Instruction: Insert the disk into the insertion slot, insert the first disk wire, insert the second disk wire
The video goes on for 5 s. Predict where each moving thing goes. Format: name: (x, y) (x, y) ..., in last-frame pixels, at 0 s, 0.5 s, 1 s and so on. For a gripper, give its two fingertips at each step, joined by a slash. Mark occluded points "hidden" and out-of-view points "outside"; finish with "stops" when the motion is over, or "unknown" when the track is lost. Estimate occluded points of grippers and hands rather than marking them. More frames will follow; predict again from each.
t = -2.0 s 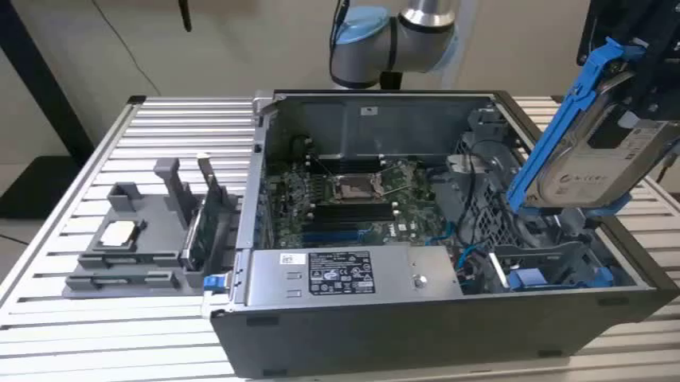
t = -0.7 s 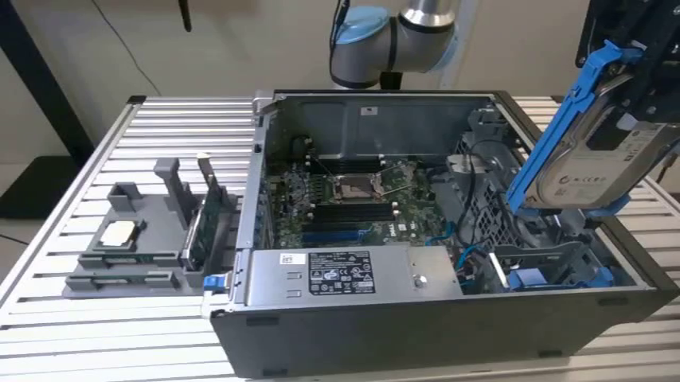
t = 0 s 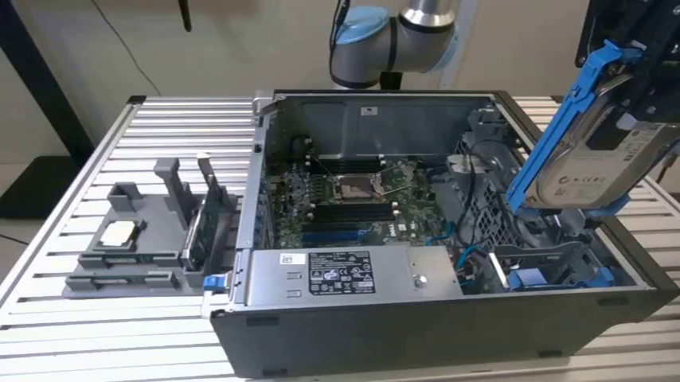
hard disk in blue caddy: (605, 139) (601, 144) (598, 149) (596, 153) (594, 158) (591, 163) (589, 169) (586, 174) (584, 179) (582, 185) (580, 190)
gripper: (581, 130)/(597, 146) (578, 135)/(594, 151) (576, 138)/(592, 154) (575, 140)/(591, 157) (572, 147)/(588, 164) (571, 153)/(586, 170) (569, 158)/(584, 175) (566, 163)/(581, 180) (565, 169)/(579, 186) (564, 174)/(578, 192) (562, 179)/(575, 197)

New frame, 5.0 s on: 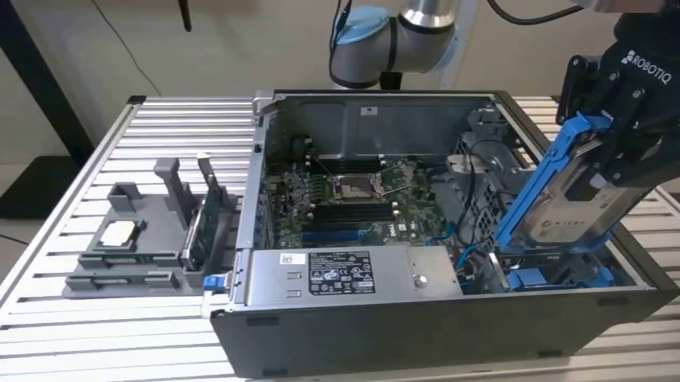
hard disk in blue caddy: (580, 190) (579, 192) (578, 193) (577, 196) (578, 203) (578, 208) (574, 213) (569, 219) (566, 224) (556, 239) (529, 278)
gripper: (562, 179)/(575, 197) (560, 183)/(573, 200) (560, 183)/(573, 200) (557, 188)/(571, 205) (560, 193)/(574, 210) (562, 198)/(576, 215) (559, 204)/(571, 221) (554, 210)/(567, 227) (551, 215)/(562, 232) (550, 215)/(563, 233) (551, 208)/(568, 232)

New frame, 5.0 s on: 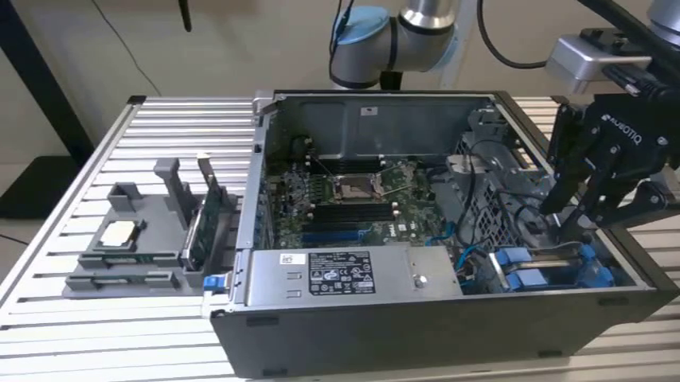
gripper: (551, 208)/(568, 232) (552, 204)/(569, 227) (549, 199)/(565, 222) (546, 198)/(561, 221) (546, 198)/(561, 220) (546, 198)/(560, 219) (547, 200)/(557, 215) stops

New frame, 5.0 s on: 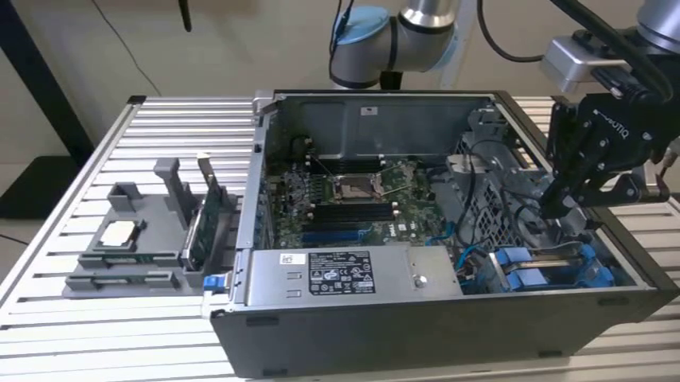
gripper: (549, 206)/(553, 212) (549, 208)/(554, 214) (550, 210)/(554, 216) (549, 212)/(554, 218) (549, 214)/(553, 220) (549, 215)/(553, 222) (548, 217)/(552, 224) stops

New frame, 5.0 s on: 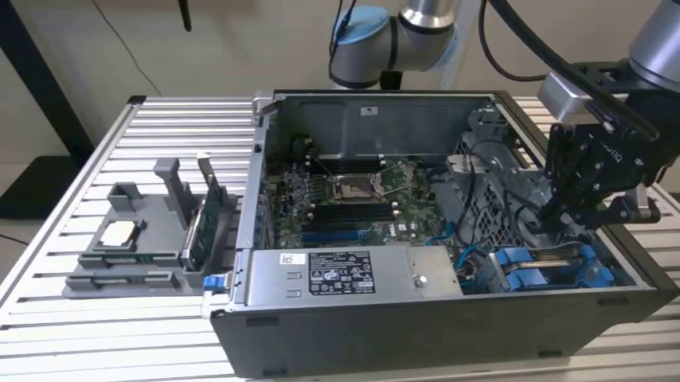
gripper: (547, 221)/(551, 227) (547, 222)/(551, 229) (547, 224)/(551, 230) (546, 226)/(550, 232) (547, 228)/(551, 234) (553, 232)/(557, 239) (558, 237)/(563, 243) stops

